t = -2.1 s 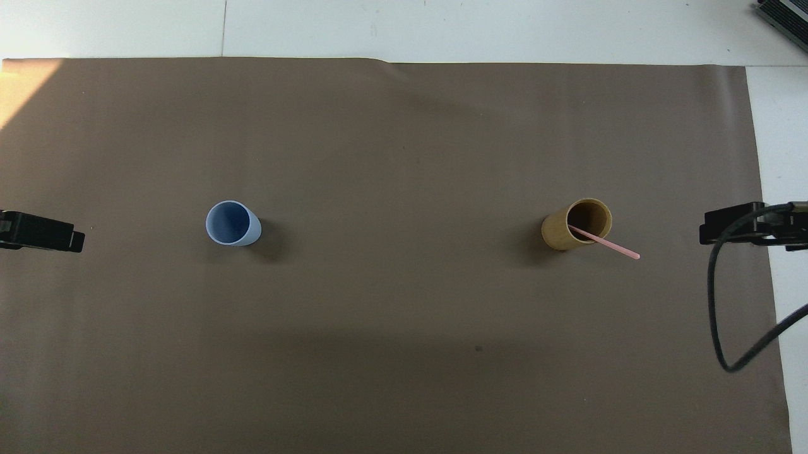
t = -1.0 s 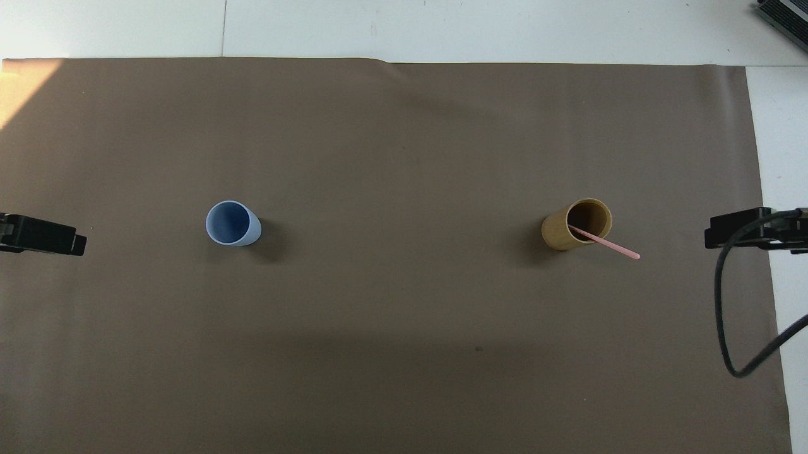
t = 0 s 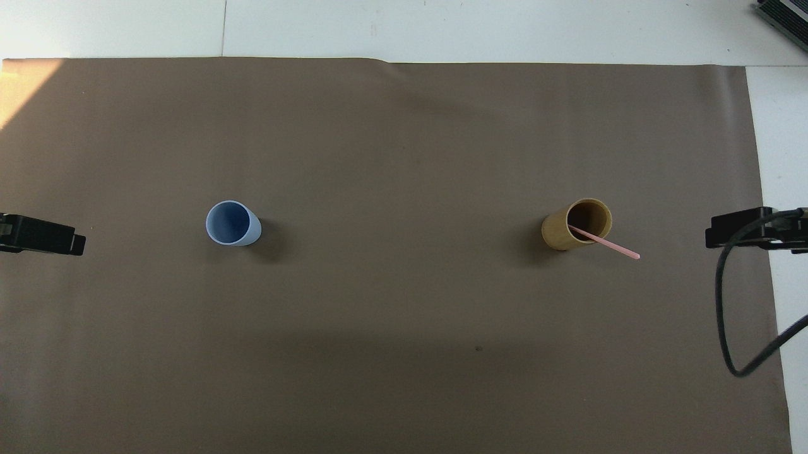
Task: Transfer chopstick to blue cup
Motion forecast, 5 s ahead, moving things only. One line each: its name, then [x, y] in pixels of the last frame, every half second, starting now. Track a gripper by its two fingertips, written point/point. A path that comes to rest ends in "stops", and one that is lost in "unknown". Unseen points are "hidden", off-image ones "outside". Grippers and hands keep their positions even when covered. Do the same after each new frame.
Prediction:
blue cup: [234, 223] [234, 223] [234, 223] [234, 223] [232, 218] [254, 209] [327, 214] [384, 229] stops
robot's left gripper: [74, 244]/outside [111, 223]/[45, 220] [198, 200]/[148, 205] [227, 209]/[182, 214] [213, 216]/[203, 218] [216, 204]/[213, 204] [320, 216]/[317, 217] [365, 231]/[362, 231] [369, 231]/[366, 231] [373, 223]/[344, 228] [241, 196]/[181, 199]
robot's right gripper: [794, 243]/[714, 238] [794, 243]/[714, 238] [794, 243]/[714, 238] [794, 243]/[714, 238] [796, 243]/[716, 237] outside/[732, 228] [790, 220]/[713, 213] [739, 196]/[672, 196] [674, 223]/[618, 228] [642, 245]/[614, 252] [628, 252]/[624, 253]

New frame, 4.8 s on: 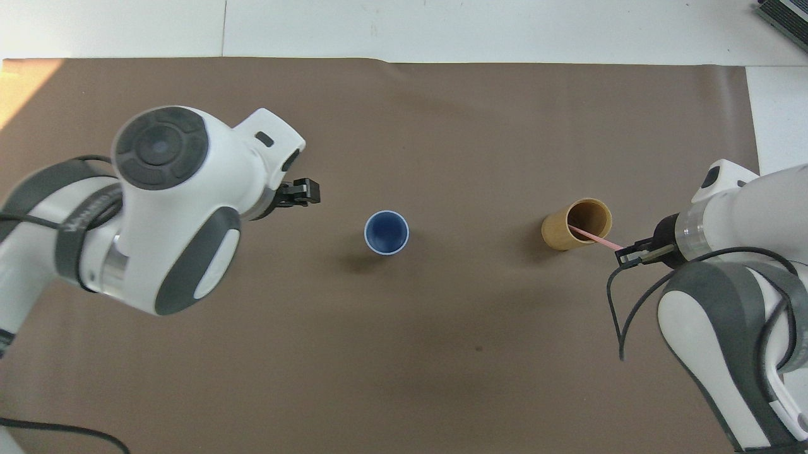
pink chopstick: [598, 240] [604, 226] [604, 211] [526, 219] [421, 227] [389, 225] [384, 226] [383, 225] [372, 218] stops
tan bamboo cup: [577, 224] [574, 219] [568, 203] [568, 203] hidden hidden hidden [568, 203] hidden hidden [568, 203]
robot's left gripper: [302, 198]/[247, 204] [166, 209]/[103, 203] [101, 215]/[29, 205] [66, 218]/outside [67, 231]/outside [65, 236]/outside [63, 239]/outside [53, 239]/outside stops
robot's right gripper: [633, 253]/[619, 257] [629, 240]/[625, 241] [647, 235]/[642, 235] [545, 236]/[539, 233] [419, 230]/[415, 225] [379, 226]/[375, 221] [380, 233]/[377, 228] [383, 233]/[378, 224] [414, 236]/[383, 190] [508, 194]/[462, 159] [647, 208]/[586, 190]

